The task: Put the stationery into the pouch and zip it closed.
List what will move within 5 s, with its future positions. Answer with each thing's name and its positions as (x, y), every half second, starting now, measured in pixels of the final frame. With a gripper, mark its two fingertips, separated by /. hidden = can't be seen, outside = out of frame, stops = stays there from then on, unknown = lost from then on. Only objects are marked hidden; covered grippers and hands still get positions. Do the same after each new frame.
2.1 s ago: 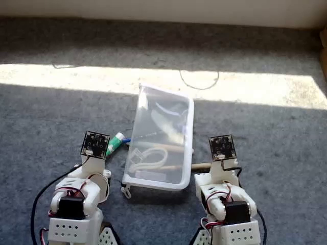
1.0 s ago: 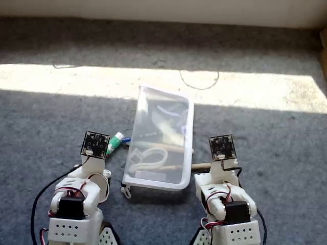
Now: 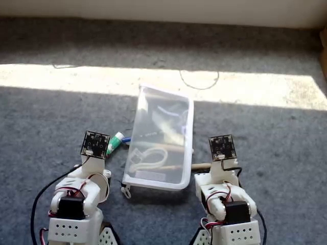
translucent zipper pouch: (160, 137) (160, 137) (160, 137) (160, 137) (160, 137) (160, 137) (160, 137) (160, 137) (160, 136) (159, 131) (158, 121)
right gripper: (213, 164)/(218, 163) (213, 164)/(218, 163) (205, 155)/(224, 153) (208, 152)/(237, 148) (198, 154)/(225, 145) (155, 183)/(179, 160) (147, 195)/(162, 165) (146, 198)/(160, 163) (148, 194)/(159, 159) (152, 182)/(165, 148) (152, 165)/(171, 127)

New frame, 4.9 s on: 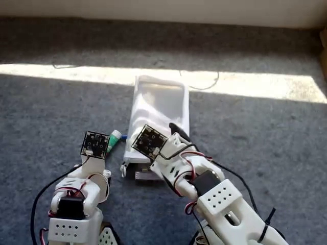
translucent zipper pouch: (158, 121) (158, 121) (158, 122) (158, 122) (157, 122) (157, 122) (158, 118) (158, 114) (157, 104) (156, 91) (158, 88)
coiled white USB cable: (147, 159) (147, 163) (147, 165) (147, 165) (147, 165) (147, 165) (147, 161) (147, 157) (149, 149) (149, 143) (150, 144)
right gripper: (152, 164)/(171, 124) (153, 170)/(170, 138) (150, 172)/(162, 153) (148, 174)/(156, 161) (148, 175)/(154, 167) (146, 174)/(152, 167) (147, 170)/(153, 164) (149, 165)/(154, 159) (150, 153)/(155, 148) (148, 143)/(153, 139) (148, 144)/(153, 140)

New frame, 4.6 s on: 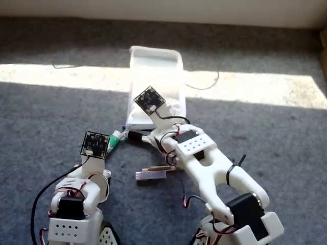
translucent zipper pouch: (156, 89) (158, 88) (160, 87) (160, 87) (160, 87) (162, 89) (167, 90) (166, 90) (165, 90) (165, 91) (164, 95)
coiled white USB cable: (149, 141) (150, 145) (151, 148) (151, 148) (152, 147) (162, 146) (169, 161) (170, 165) (169, 165) (170, 167) (174, 173)
right gripper: (148, 141)/(153, 137) (148, 145)/(153, 141) (148, 148)/(153, 144) (148, 150)/(153, 145) (150, 148)/(155, 143) (157, 145)/(163, 140) (160, 153)/(167, 148) (156, 155)/(168, 147) (151, 161)/(169, 149) (152, 165)/(171, 152) (154, 164)/(171, 152)

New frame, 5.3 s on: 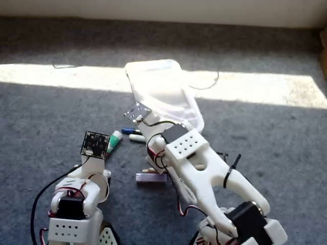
translucent zipper pouch: (165, 100) (171, 101) (171, 99) (170, 99) (169, 94) (165, 92) (161, 93) (157, 95) (158, 96) (159, 96) (159, 99)
coiled white USB cable: (179, 181) (186, 177) (191, 173) (190, 171) (183, 168) (177, 160) hidden hidden hidden hidden hidden
left gripper: (94, 159)/(99, 160) (94, 159)/(99, 160) (94, 159)/(99, 160) (94, 159)/(99, 160) (94, 159)/(99, 160) (94, 159)/(99, 160) (94, 159)/(99, 160) (94, 159)/(99, 160) (88, 148)/(104, 149) (85, 137)/(122, 137) (99, 130)/(134, 134)
right gripper: (159, 166)/(171, 157) (170, 162)/(182, 154) (169, 166)/(183, 157) (169, 167)/(179, 159) (169, 159)/(175, 154) (162, 150)/(168, 145) (151, 138)/(156, 134) (139, 125)/(144, 122) (138, 125)/(143, 122) (137, 125)/(142, 121) (139, 130)/(144, 127)

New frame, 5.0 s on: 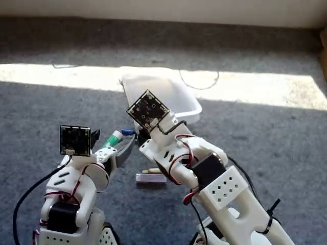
translucent zipper pouch: (159, 99) (160, 100) (157, 99) (153, 99) (146, 102) (138, 108) (136, 109) (133, 104) (135, 102) (144, 101) (148, 101)
left gripper: (99, 130)/(134, 134) (103, 125)/(136, 131) (103, 125)/(131, 130) (104, 126)/(125, 129) (99, 126)/(111, 126) (94, 126)/(99, 125) (93, 126)/(96, 125) (92, 127)/(96, 126) (92, 127)/(100, 126) (89, 128)/(115, 129) (91, 125)/(119, 127)
right gripper: (139, 130)/(144, 127) (138, 135)/(143, 131) (137, 136)/(142, 133) (137, 138)/(141, 135) (136, 139)/(141, 135) (141, 137)/(146, 134) (152, 138)/(156, 134) (166, 133)/(171, 130) (175, 129)/(180, 127) (180, 129)/(184, 126) (175, 128)/(180, 126)

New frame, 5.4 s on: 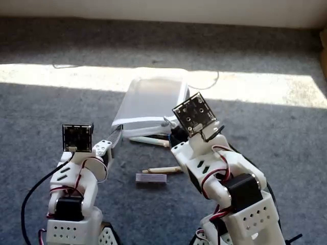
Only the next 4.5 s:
translucent zipper pouch: (151, 102) (151, 104) (152, 105) (147, 109) (141, 112) (135, 116) (128, 115) (117, 108) (106, 102) (106, 105)
coiled white USB cable: hidden hidden hidden hidden hidden hidden (173, 157) (163, 137) (154, 117) (154, 121)
left gripper: (92, 124)/(122, 125) (96, 120)/(122, 123) (100, 116)/(122, 121) (101, 119)/(117, 124) (103, 123)/(111, 129) (97, 122)/(102, 126) (90, 118)/(93, 120) (79, 111)/(83, 112) (69, 105)/(73, 105) (68, 111)/(73, 111)
right gripper: (172, 128)/(177, 126) (171, 129)/(175, 126) (169, 130)/(174, 127) (168, 133)/(173, 130) (167, 137)/(172, 134) (172, 134)/(188, 131) (180, 125)/(208, 124) (180, 126)/(207, 124) (180, 127)/(205, 124) (181, 140)/(202, 135)

